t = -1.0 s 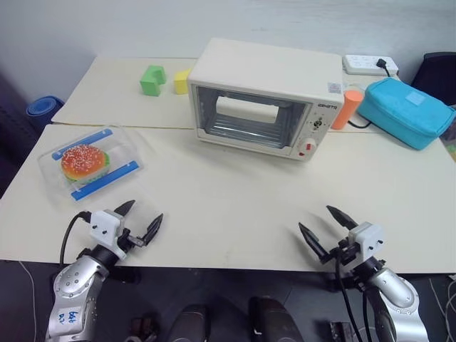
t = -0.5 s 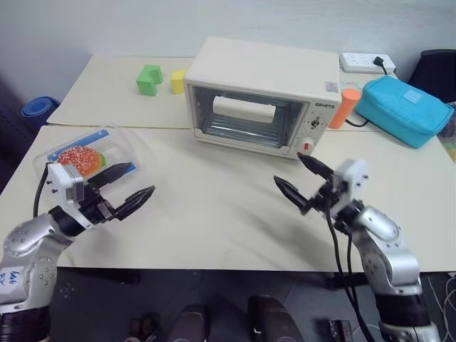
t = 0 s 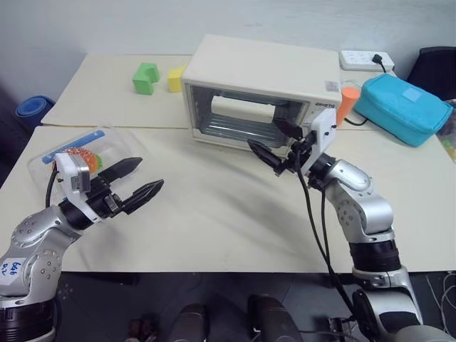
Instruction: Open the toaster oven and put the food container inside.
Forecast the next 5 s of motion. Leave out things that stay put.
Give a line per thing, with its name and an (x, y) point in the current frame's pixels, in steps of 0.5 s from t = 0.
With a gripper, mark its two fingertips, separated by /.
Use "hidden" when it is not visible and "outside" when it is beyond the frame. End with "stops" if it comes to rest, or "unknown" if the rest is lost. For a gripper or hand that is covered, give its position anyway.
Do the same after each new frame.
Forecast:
toaster oven glass door: (244, 120) (237, 138) (233, 144) (235, 155) (236, 164) (237, 172) stops
clear plastic container with blue clips: (81, 166) (80, 167) (78, 168) (83, 165) (87, 165) (90, 164) (86, 166) (81, 168) (128, 171) (201, 157) (226, 154)
toy hamburger: (76, 165) (74, 166) (73, 167) (78, 165) (82, 165) (85, 164) (76, 166) (67, 169) (113, 165) (191, 150) (217, 146)
left gripper: (142, 158)/(164, 180) (137, 146)/(153, 159) (170, 125)/(174, 130) (150, 144)/(160, 146) (94, 177)/(118, 177) (17, 231)/(48, 222) (28, 207)/(46, 203) (40, 183)/(45, 185) (84, 163)/(86, 169) (158, 139)/(160, 143) (188, 130)/(190, 134)
right gripper: (247, 140)/(274, 119) (239, 176)/(262, 150) (240, 191)/(259, 162) (251, 198)/(268, 167) (261, 199)/(278, 166) (266, 202)/(281, 165) (264, 204)/(280, 167) (263, 206)/(279, 169) (272, 207)/(289, 173) (288, 211)/(306, 180) (290, 212)/(312, 181)

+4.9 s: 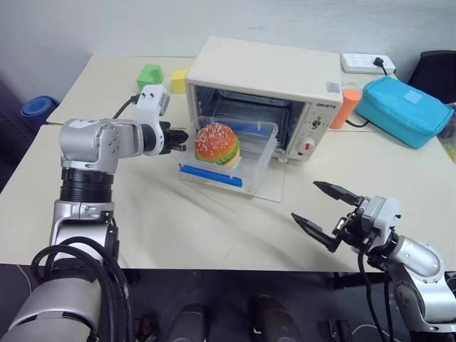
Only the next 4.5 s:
toaster oven glass door: (235, 172) (233, 172) (242, 172) (235, 172) (235, 172) (231, 171) (230, 171) (234, 158) (244, 119) (241, 120)
clear plastic container with blue clips: (227, 154) (225, 157) (237, 157) (237, 137) (244, 123) (239, 120) stops
toy hamburger: (217, 145) (217, 150) (228, 150) (228, 133) (237, 115) (232, 113) stops
left gripper: (187, 133)/(189, 137) (195, 119)/(197, 123) (183, 176)/(185, 179) (204, 155)/(206, 158) (209, 136)/(210, 139) (200, 143)/(202, 147) (164, 170)/(166, 199) (156, 158)/(164, 187) (137, 146)/(152, 169) (138, 197)/(151, 224)
right gripper: (291, 213)/(313, 182) (287, 207)/(309, 177) (255, 204)/(256, 202) (261, 169)/(263, 167) (256, 152)/(258, 149) (261, 156)/(263, 153) (284, 191)/(285, 189) (272, 176)/(273, 173) (278, 130)/(281, 121) (289, 209)/(296, 179)

